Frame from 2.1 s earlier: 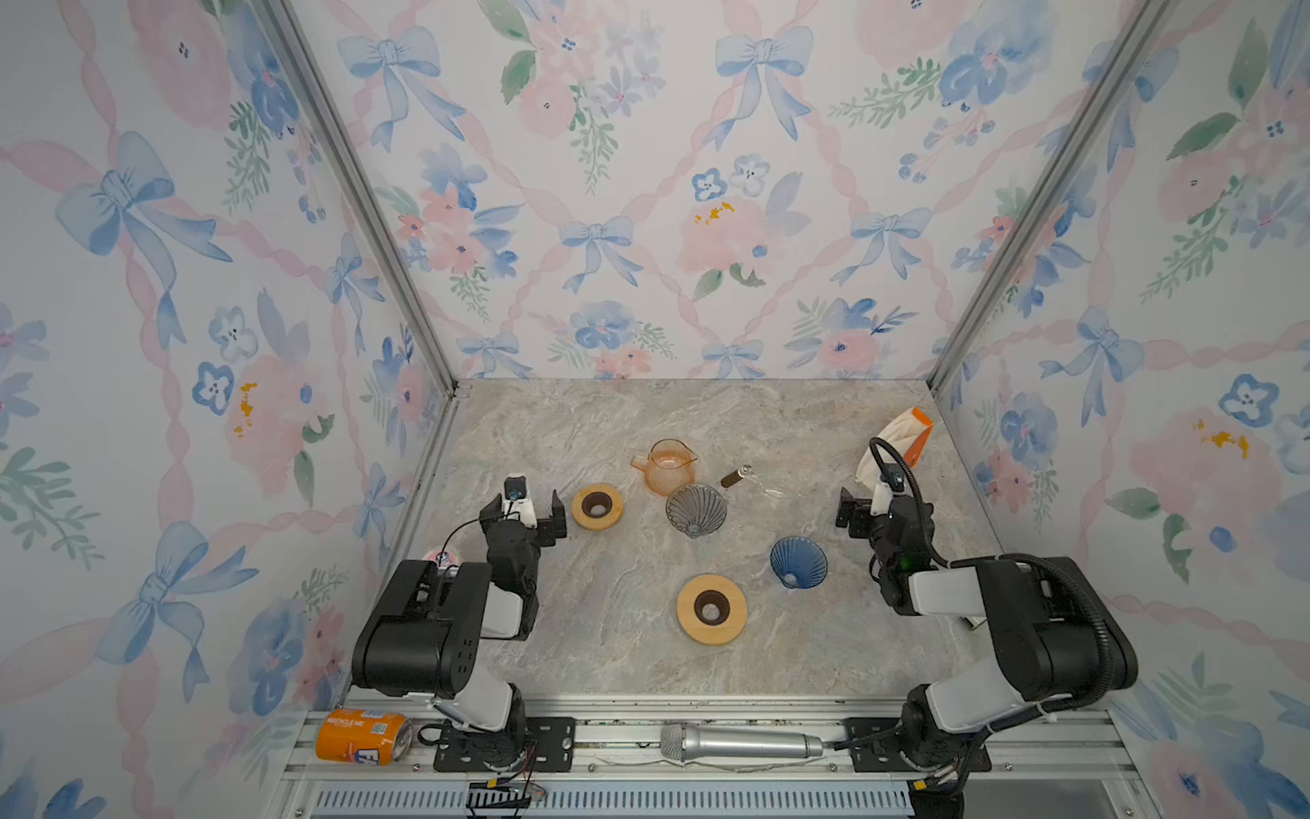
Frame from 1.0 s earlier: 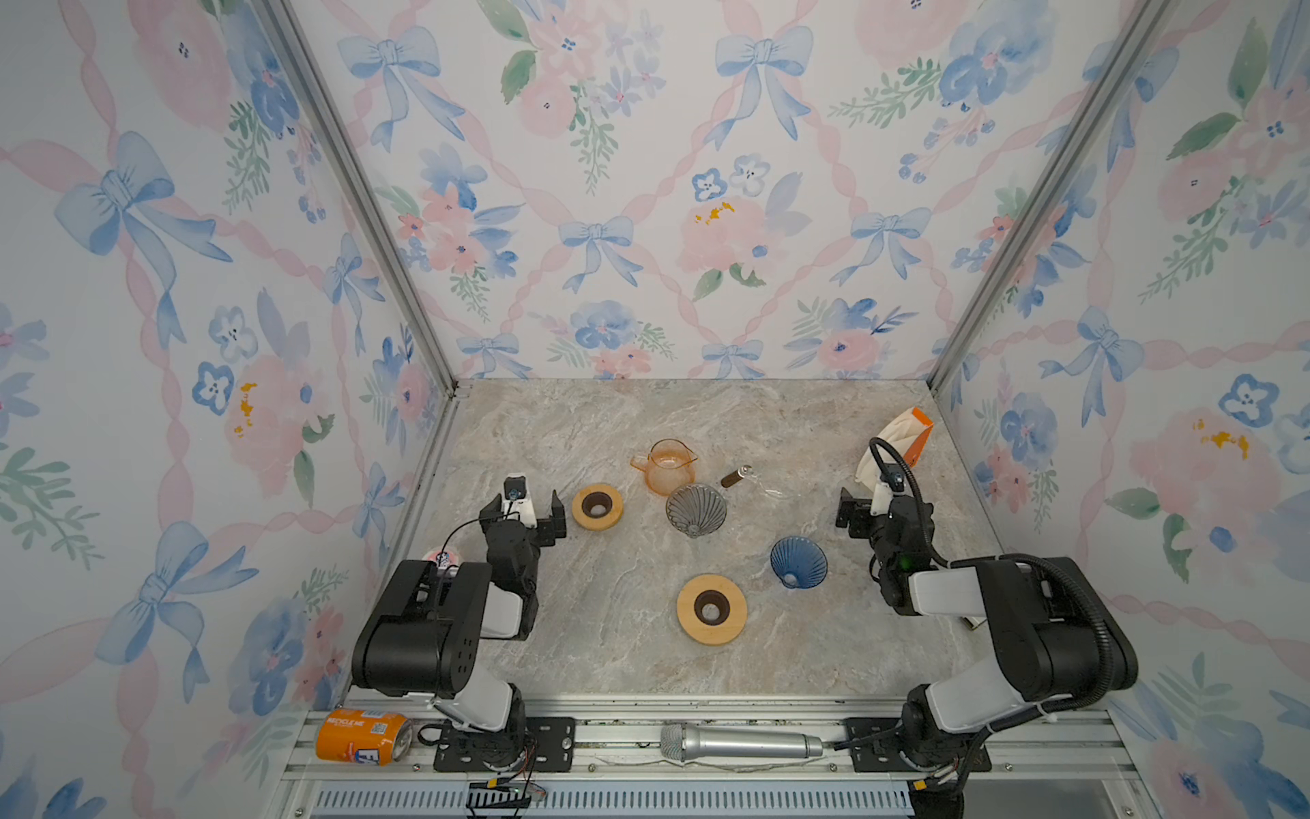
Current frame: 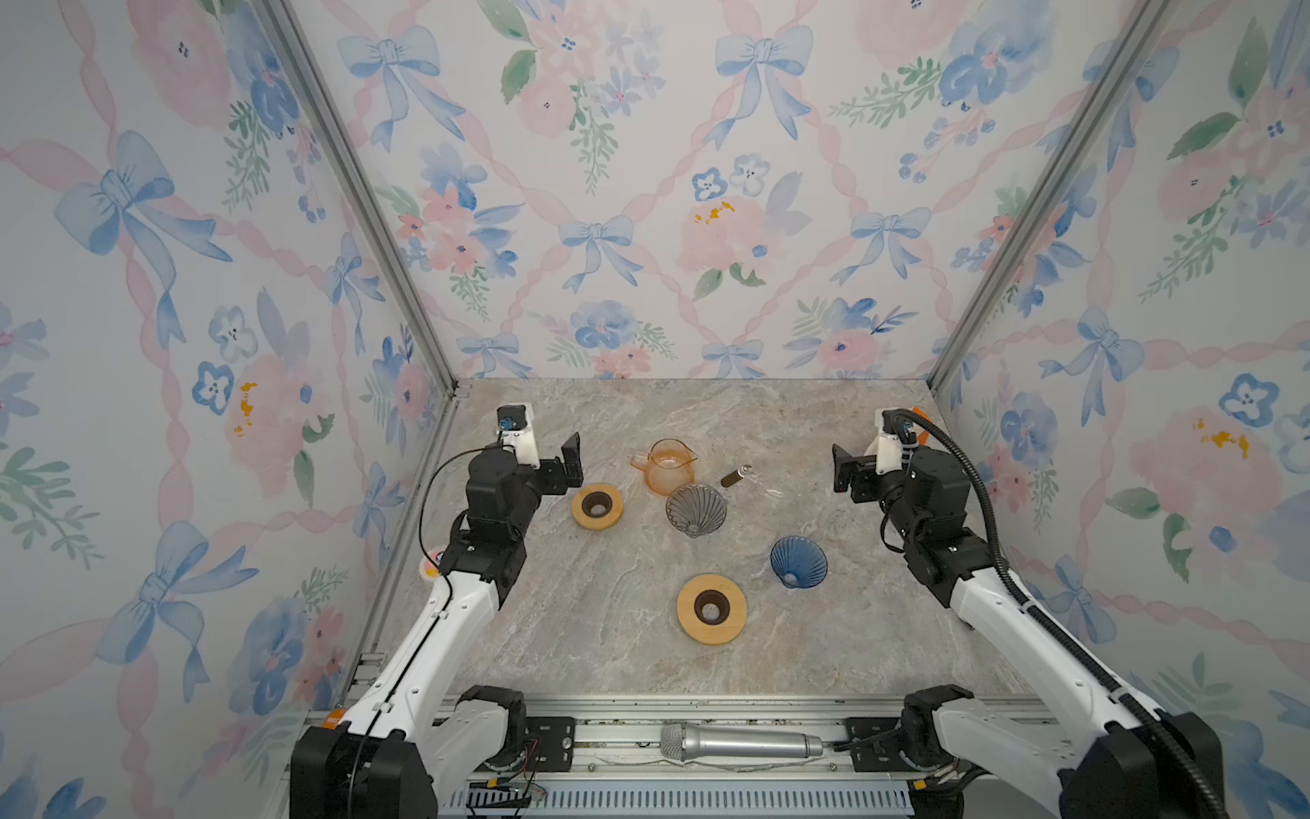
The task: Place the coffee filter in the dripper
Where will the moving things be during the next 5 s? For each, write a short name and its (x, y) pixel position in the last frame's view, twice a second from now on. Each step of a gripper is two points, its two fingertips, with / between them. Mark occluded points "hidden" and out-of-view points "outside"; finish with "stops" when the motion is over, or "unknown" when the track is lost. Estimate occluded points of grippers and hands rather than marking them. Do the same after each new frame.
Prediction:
robot's left gripper: (522, 437)/(577, 437) (565, 490)/(606, 477) (576, 507)/(606, 488) (578, 470)/(612, 459) (582, 426)/(619, 440) (607, 415)/(632, 450) (632, 422)/(648, 458) (637, 433)/(649, 465) (643, 451)/(651, 477) (642, 464)/(648, 483) (648, 464)/(652, 478)
robot's right gripper: (833, 448)/(888, 441) (795, 490)/(844, 471) (774, 508)/(820, 485) (772, 512)/(818, 490) (776, 511)/(822, 489) (783, 517)/(830, 496) (787, 520)/(834, 500) (794, 517)/(842, 498) stops

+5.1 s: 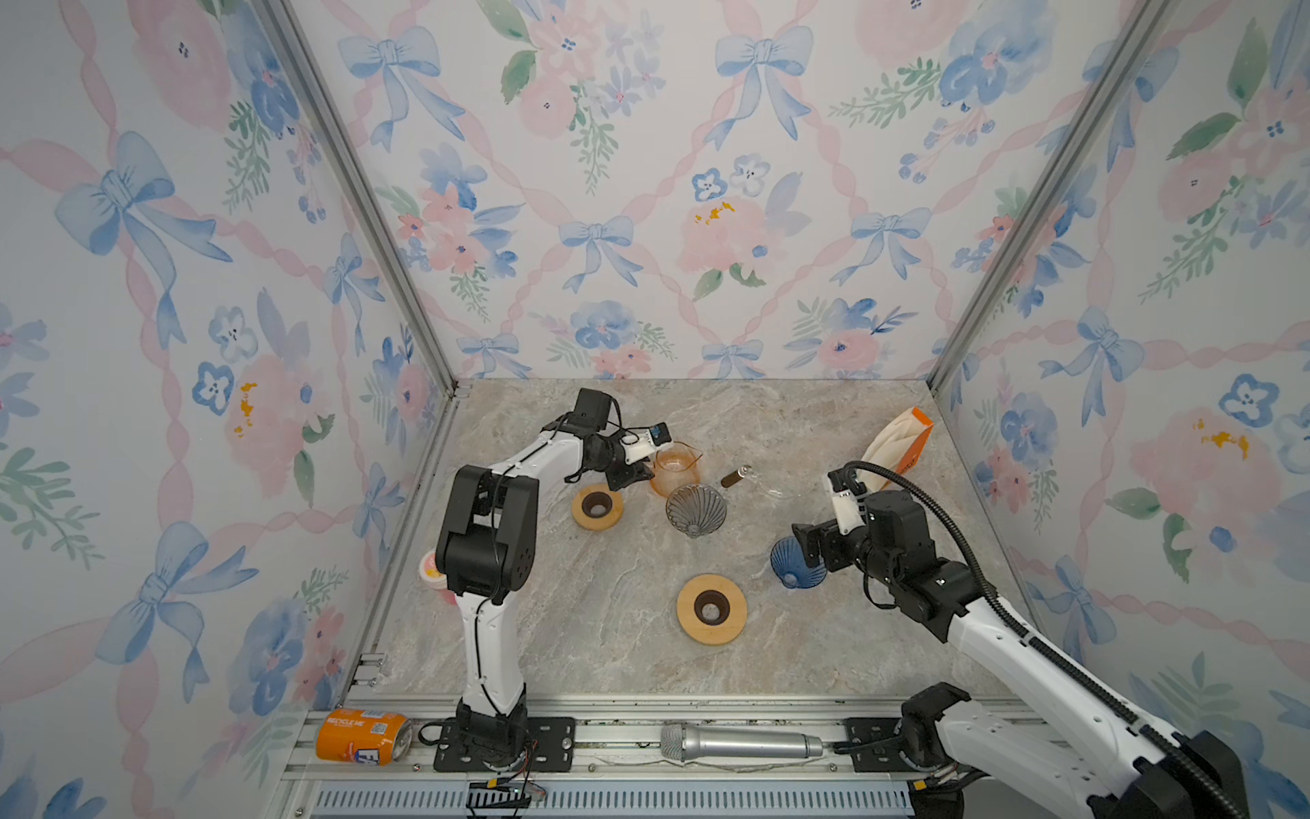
orange glass carafe: (673, 471) (674, 472) (675, 473) (671, 468) (657, 471) (642, 477) (631, 514) (627, 550) (628, 569) stops
robot's left gripper: (649, 463)/(653, 477) (651, 466)/(654, 477) (651, 470)/(653, 475) (649, 466)/(651, 470) (629, 447)/(631, 452) (616, 480)/(619, 485) (601, 517)/(605, 522) (600, 561)/(603, 566) (600, 575)/(603, 580) (601, 575)/(604, 580) (591, 559)/(612, 589)
robot's right gripper: (794, 527)/(841, 510) (795, 525)/(842, 508) (796, 524)/(844, 508) (795, 524)/(843, 507) (792, 525)/(839, 508) (794, 519)/(842, 499) (777, 547)/(819, 516) (774, 568)/(812, 528) (768, 569)/(805, 527) (770, 565)/(808, 524) (772, 557)/(813, 518)

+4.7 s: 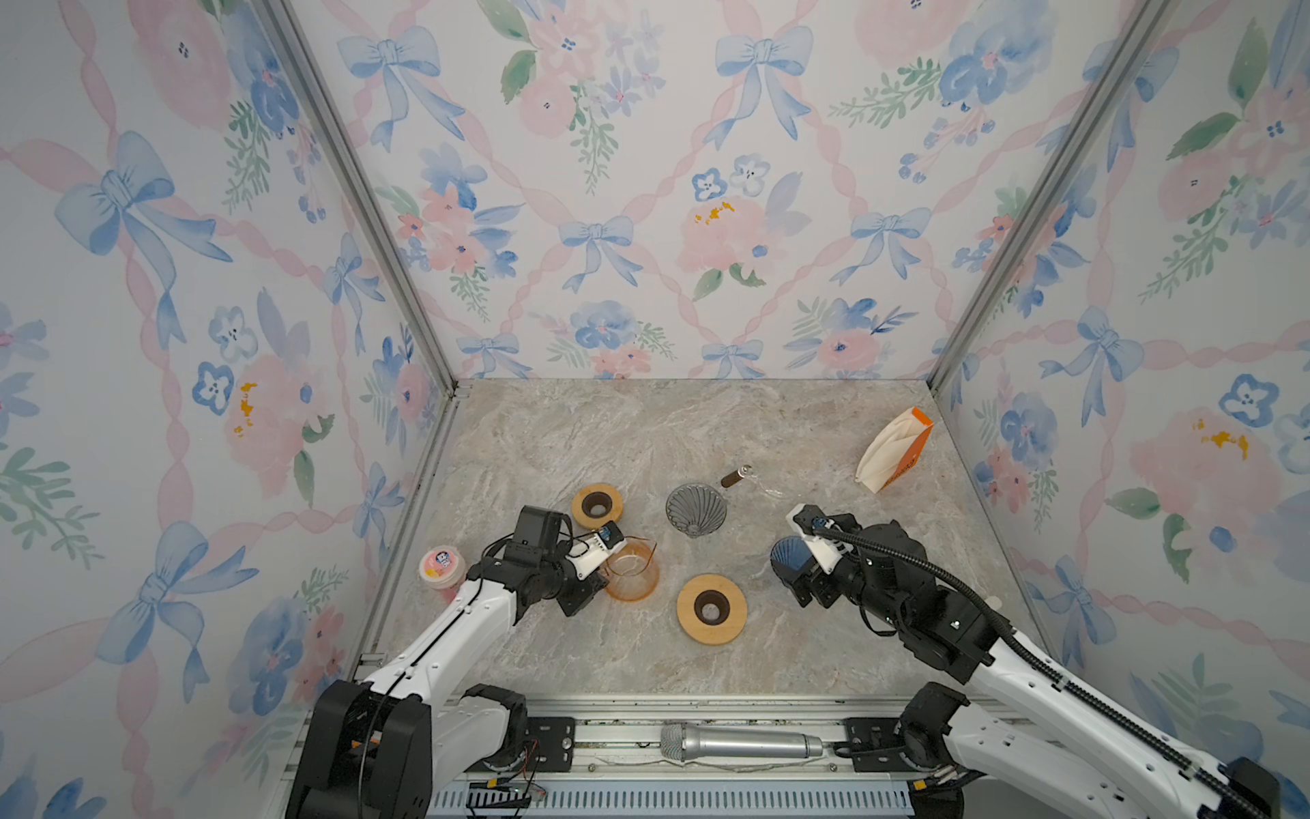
robot's left gripper: (598, 571)/(606, 585) (589, 542)/(613, 575) (581, 477)/(620, 510) (574, 470)/(622, 480) (559, 497)/(600, 485) (552, 518)/(586, 501) (565, 529)/(592, 513) (578, 524)/(594, 512) (585, 520)/(593, 513) (588, 514)/(594, 508) (589, 501)/(592, 498)
robot's right gripper: (772, 562)/(812, 522) (772, 553)/(813, 514) (765, 532)/(809, 499) (753, 531)/(794, 500) (746, 537)/(784, 504) (738, 542)/(774, 510) stops

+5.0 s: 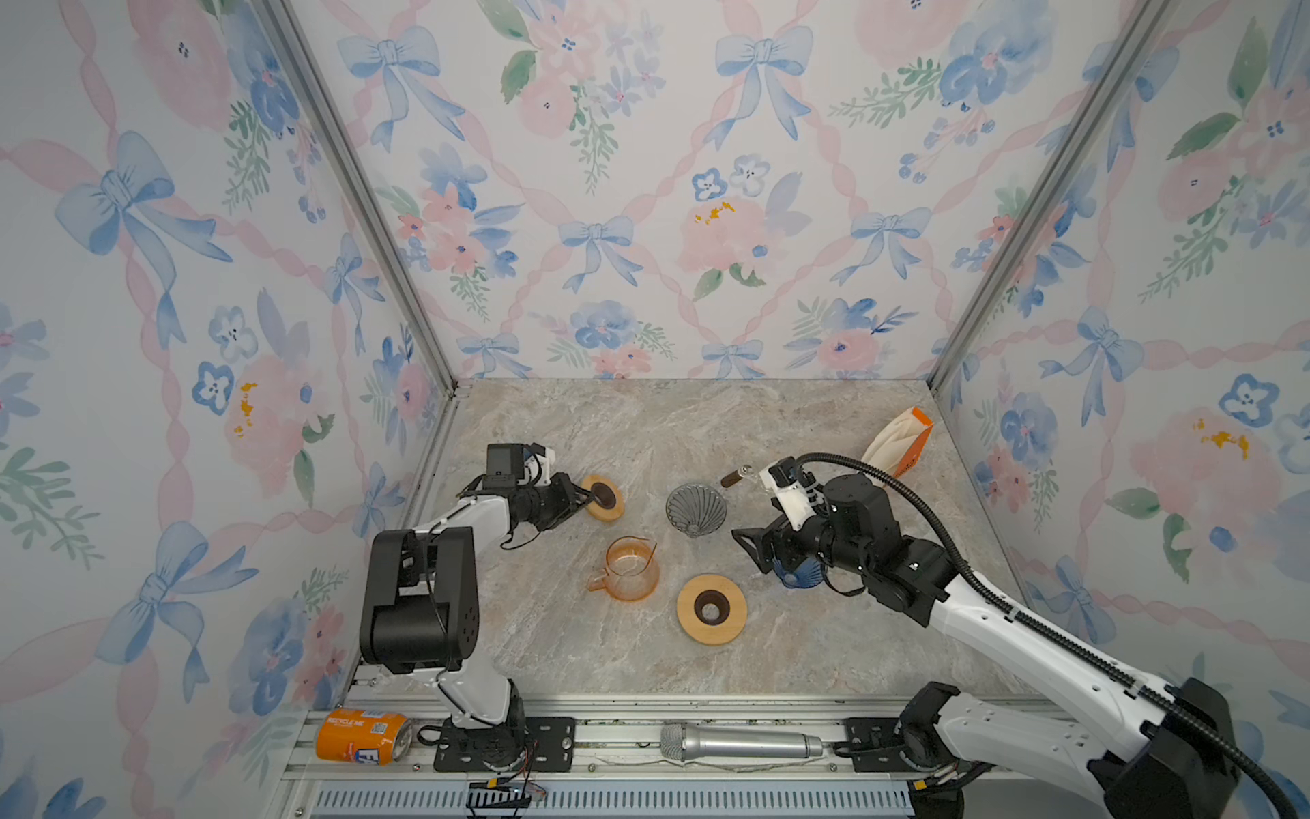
small wooden ring: (602, 498) (608, 475) (617, 504) (627, 533) (630, 542) (629, 544) stops
robot's left gripper: (589, 501)/(592, 498) (592, 481)/(594, 479) (599, 509)/(601, 507) (610, 541)/(612, 538) (611, 550)/(613, 547) (611, 552)/(614, 548) (606, 554)/(612, 546) (600, 550)/(610, 536) (591, 548)/(607, 528) (585, 540)/(599, 525) (588, 540)/(594, 534)

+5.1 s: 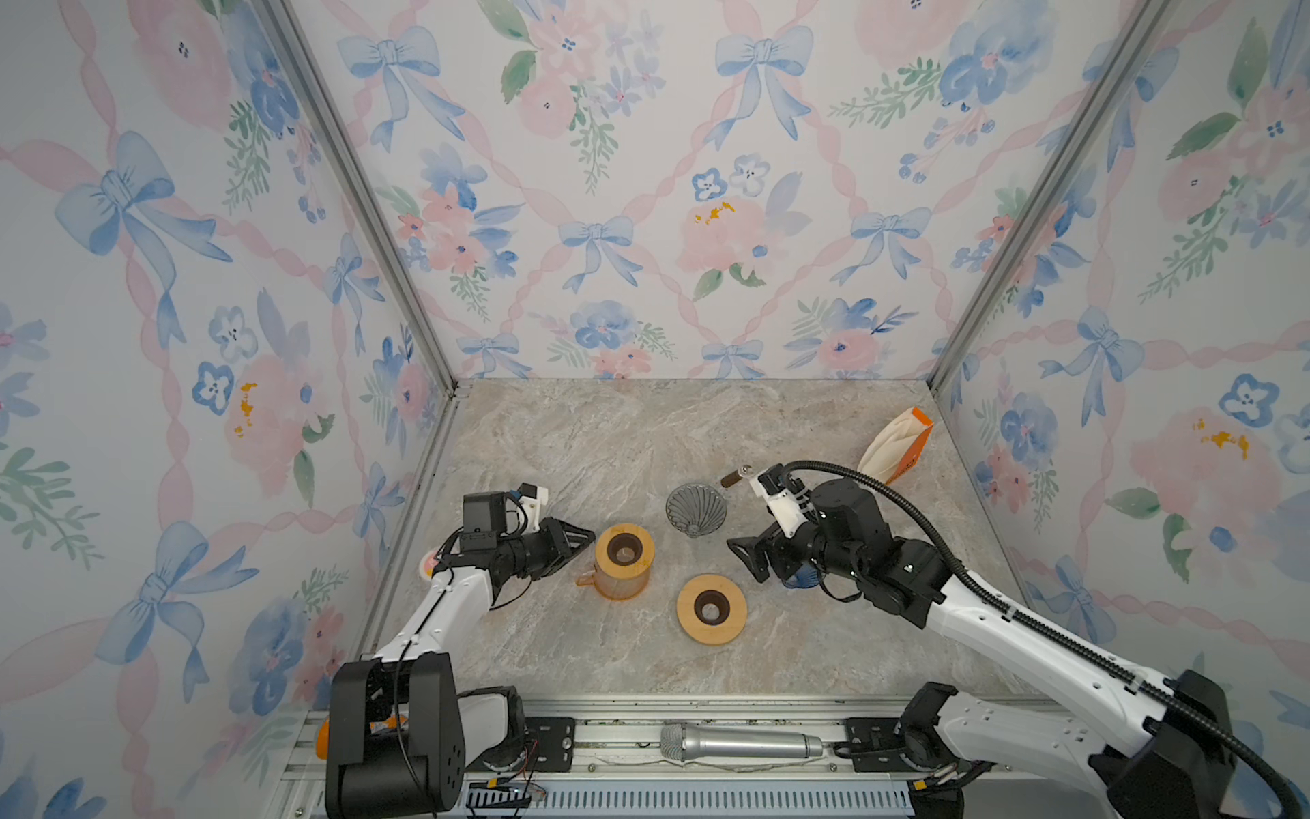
robot's left gripper: (588, 543)/(593, 537) (586, 550)/(591, 545) (588, 557)/(593, 552) (591, 557)/(596, 552) (592, 557)/(597, 553) (595, 559)/(601, 554) (579, 539)/(593, 530) (583, 480)/(612, 472) (633, 465)/(668, 466) (661, 476)/(687, 480) (669, 490)/(688, 494)
robot's right gripper: (728, 544)/(766, 511) (700, 535)/(720, 519) (682, 542)/(683, 542) (665, 556)/(666, 555) (656, 561)/(657, 561) (659, 563)/(660, 561) (683, 542)/(703, 522) (720, 538)/(761, 502) (751, 530)/(795, 500) (763, 537)/(806, 512) (763, 533)/(807, 510)

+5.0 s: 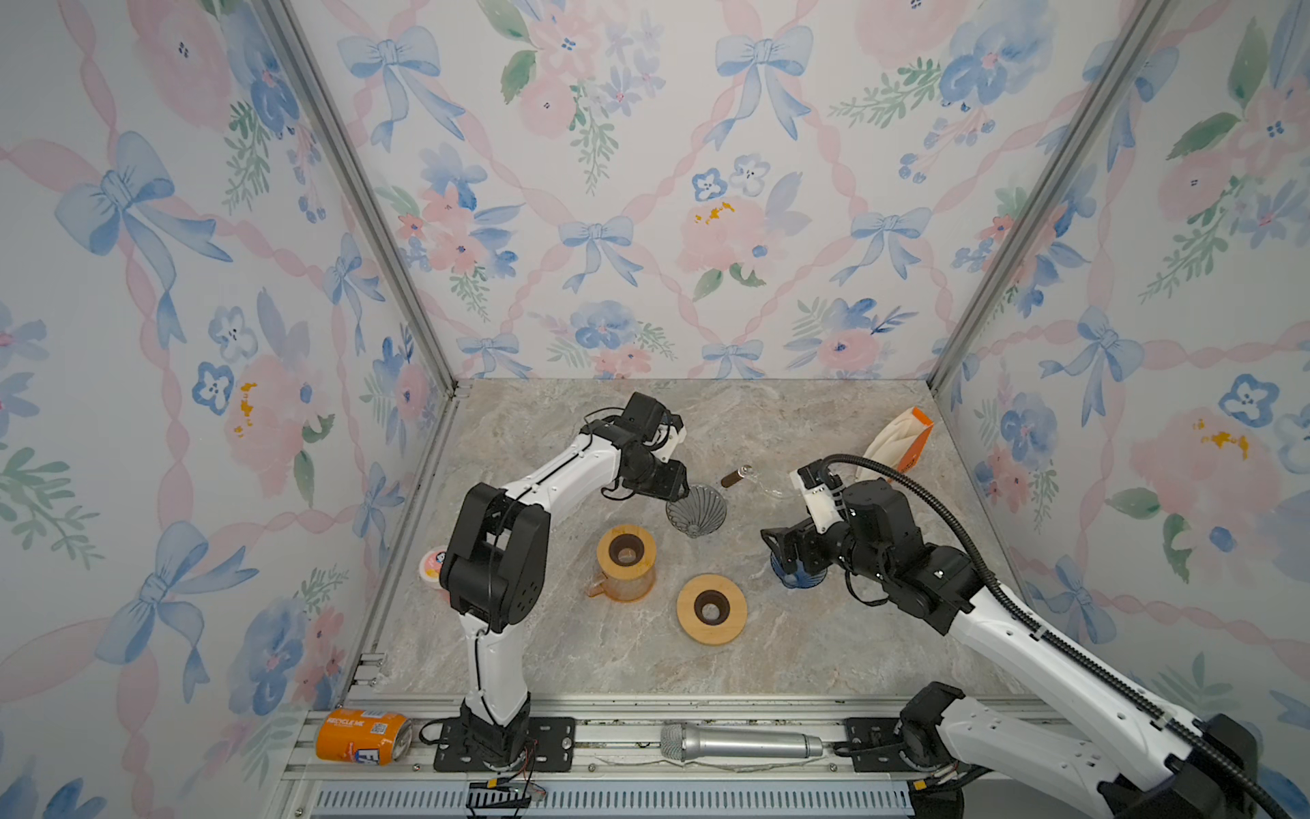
gray ribbed glass dripper: (696, 510) (696, 510) (698, 510) (702, 507) (705, 498) (699, 480) (663, 496) (639, 510) (633, 521) stops
robot's left gripper: (669, 490)/(688, 494) (674, 500)/(688, 504) (677, 501)/(685, 503) (684, 497)/(687, 498) (687, 491)/(689, 491) (679, 469)/(681, 469) (636, 484)/(639, 484) (610, 514)/(612, 514) (599, 529)/(602, 529) (601, 532)/(603, 532) (616, 522)/(618, 522)
robot's right gripper: (763, 533)/(807, 510) (759, 532)/(802, 508) (757, 531)/(799, 509) (757, 532)/(800, 510) (759, 533)/(802, 512) (758, 532)/(800, 507) (750, 541)/(788, 513) (738, 554)/(773, 522) (729, 562)/(762, 527) (730, 561)/(763, 526) (737, 551)/(773, 520)

